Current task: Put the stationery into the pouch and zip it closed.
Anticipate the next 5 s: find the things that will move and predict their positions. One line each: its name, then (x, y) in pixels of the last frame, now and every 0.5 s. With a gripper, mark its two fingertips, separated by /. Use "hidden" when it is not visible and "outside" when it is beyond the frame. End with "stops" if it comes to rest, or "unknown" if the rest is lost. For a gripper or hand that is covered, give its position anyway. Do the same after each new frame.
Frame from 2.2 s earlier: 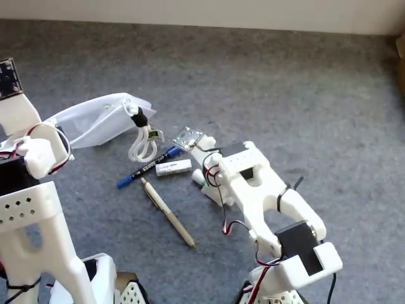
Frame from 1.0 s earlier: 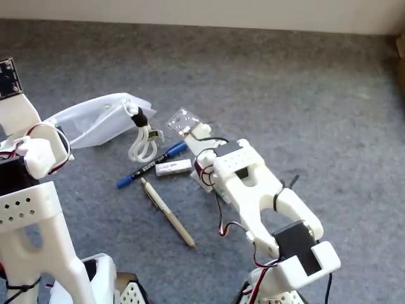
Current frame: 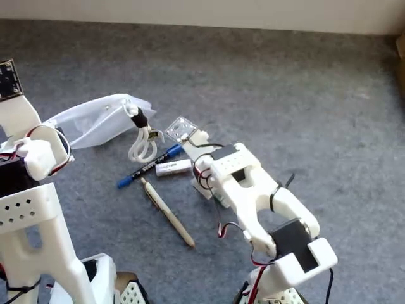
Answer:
white mesh zipper pouch: (100, 122) (117, 120) (124, 124) (133, 120) (146, 116) (149, 114) (135, 110) (135, 111) (134, 113) stops
green and white glue stick: (215, 192) (214, 176) (219, 159) (225, 154) (247, 147) (261, 156) (243, 200) (256, 192) (242, 158) (202, 123) (165, 105)
left gripper: (61, 132)/(64, 135) (86, 127)/(90, 130) (92, 128)/(96, 130) (100, 123)/(104, 126) (112, 119)/(116, 121) (115, 117)/(118, 119) (102, 115)/(106, 118) (101, 119)/(105, 121) (102, 121)/(106, 123) stops
right gripper: (204, 191)/(215, 182) (203, 175)/(216, 166) (208, 157)/(225, 150) (214, 152)/(233, 145) (236, 144)/(257, 139) (249, 153)/(272, 149) (231, 204)/(251, 193) (245, 193)/(266, 185) (229, 156)/(254, 151) (186, 122)/(215, 116) (149, 104)/(178, 96)

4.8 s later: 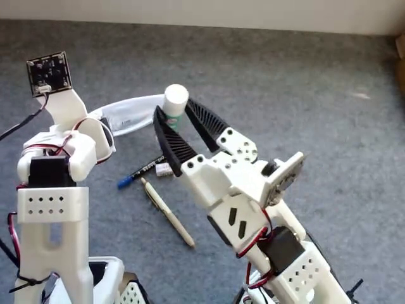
white mesh zipper pouch: (135, 115) (135, 115) (138, 121) (140, 123) (142, 124) (140, 121) (132, 113) (123, 108) (117, 105) (114, 104) (100, 102)
green and white glue stick: (173, 106) (153, 103) (145, 106) (143, 112) (135, 121) (132, 121) (128, 117) (122, 113) (117, 109) (113, 110) (100, 110)
left gripper: (103, 122)/(107, 125) (103, 122)/(107, 125) (105, 123)/(109, 126) (107, 123)/(111, 126) (109, 123)/(113, 126) (108, 122)/(112, 125) (99, 120)/(103, 123) (88, 119)/(92, 121) (81, 118)/(85, 120) (78, 118)/(82, 120) (67, 117)/(71, 120)
right gripper: (157, 106)/(187, 98) (138, 101)/(165, 94) (133, 104)/(156, 97) (131, 108)/(153, 99) (130, 116)/(146, 100) (153, 126)/(169, 111) (184, 137)/(201, 127) (181, 162)/(198, 153) (168, 188)/(185, 177) (159, 205)/(176, 194) (157, 210)/(173, 200)

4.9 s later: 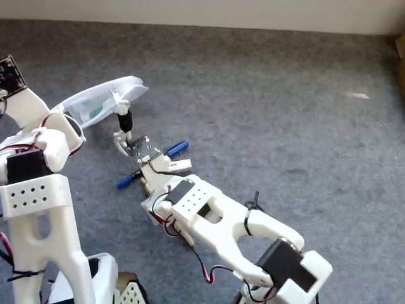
white mesh zipper pouch: (101, 102) (100, 102) (100, 102) (104, 104) (112, 107) (119, 110) (122, 112) (124, 113) stops
green and white glue stick: (100, 110) (99, 110) (99, 110) (101, 110) (104, 111) (107, 112) (109, 113) stops
beige pen: (168, 212) (168, 214) (177, 220) (179, 212) (177, 193) (174, 174) (165, 150) (156, 124) (152, 100) (151, 92) (138, 101)
left gripper: (67, 117)/(71, 120) (67, 117)/(71, 120) (67, 117)/(71, 120) (72, 117)/(75, 120) (79, 117)/(83, 120) (86, 117)/(90, 120) (90, 118)/(94, 120) (92, 119)/(96, 121) stops
right gripper: (157, 210)/(174, 199) (159, 209)/(168, 203) (169, 215)/(176, 209) (171, 207)/(178, 201) (169, 190)/(177, 185) (167, 173)/(176, 168) (158, 151)/(169, 146) (149, 127)/(161, 122) (143, 102)/(161, 98) (144, 90)/(165, 85) (142, 102)/(161, 93)

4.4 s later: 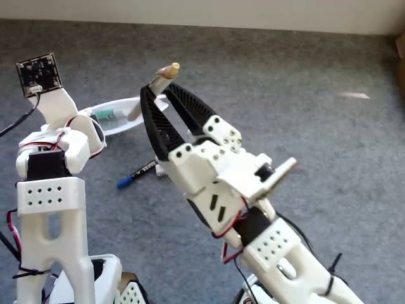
white mesh zipper pouch: (125, 115) (125, 115) (125, 115) (125, 115) (122, 114) (118, 112) (115, 111) (95, 108) stops
green and white glue stick: (110, 114) (110, 115) (111, 115) (111, 116) (108, 115) (105, 112) (103, 111) (87, 110) (84, 111) stops
beige pen: (154, 91) (141, 99) (128, 108) (115, 117) (112, 116) (108, 115) (104, 115) (85, 114) stops
left gripper: (93, 120)/(97, 122) (93, 120)/(97, 122) (93, 120)/(97, 122) (94, 120)/(97, 122) (89, 120)/(93, 122) (83, 119)/(87, 122) (80, 119)/(84, 122) (62, 121)/(66, 123) stops
right gripper: (144, 87)/(166, 84) (142, 99)/(162, 91) (140, 111)/(159, 99) (139, 123)/(155, 106) (167, 123)/(184, 112) (186, 125)/(203, 120) (175, 156)/(193, 147) (169, 174)/(184, 160) (166, 174)/(178, 159) (172, 177)/(183, 161) (177, 180)/(187, 163)

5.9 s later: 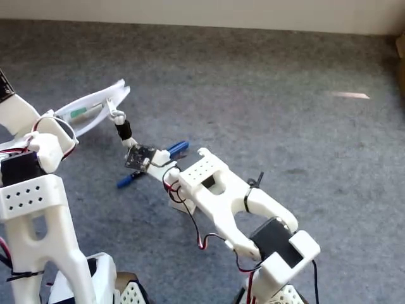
white mesh zipper pouch: (93, 108) (93, 108) (103, 109) (124, 114) (141, 120) (140, 126) (141, 125) (141, 125) stops
green and white glue stick: (84, 111) (84, 111) (88, 111) (108, 114) (123, 118) (124, 123) stops
beige pen: (84, 115) (84, 115) (92, 113) (114, 116) (133, 120) (134, 125) stops
white rectangular eraser: hidden hidden (182, 187) hidden hidden (196, 119) (175, 125) (163, 121) (162, 124) (161, 127) (161, 132)
left gripper: (61, 122)/(65, 124) (61, 122)/(65, 124) (70, 120)/(74, 122) (90, 122)/(94, 124) (106, 127)/(110, 129) stops
right gripper: (180, 179)/(185, 168) (181, 182)/(186, 171) (182, 192)/(188, 181) (183, 161)/(194, 152) (182, 134)/(197, 129) (186, 118)/(204, 114) (163, 126)/(183, 123) (152, 119)/(171, 117) (153, 119)/(170, 113) (153, 119)/(169, 110) (151, 123)/(163, 116)

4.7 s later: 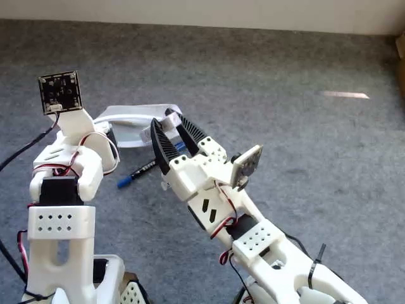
white mesh zipper pouch: (141, 126) (141, 130) (142, 129) (139, 128) (137, 126) (125, 122) (110, 119) (93, 117) (85, 116) stops
green and white glue stick: (124, 122) (124, 124) (125, 124) (123, 124) (121, 122) (109, 118) (95, 117) (82, 118) (75, 118) stops
beige pen: (134, 124) (134, 126) (134, 126) (132, 126) (130, 124) (117, 121) (102, 120) (87, 120) (80, 119) stops
white rectangular eraser: (161, 128) (161, 136) (158, 141) (155, 147) (154, 159) (152, 213) (151, 203) (151, 203) (151, 203) (152, 203) (155, 203)
left gripper: (108, 127)/(111, 130) (108, 128)/(111, 130) (109, 128)/(113, 130) (107, 128)/(110, 130) (105, 127)/(109, 130) (91, 126)/(95, 129) (76, 126)/(79, 129) (61, 128)/(64, 131) (54, 129)/(58, 132) stops
right gripper: (154, 118)/(168, 109) (149, 127)/(159, 121) (147, 132)/(163, 120) (153, 130)/(165, 121) (163, 125)/(175, 118) (183, 122)/(196, 118) (184, 131)/(197, 128) (165, 161)/(181, 157) (145, 186)/(163, 184) (143, 193)/(161, 193) (148, 196)/(161, 196)

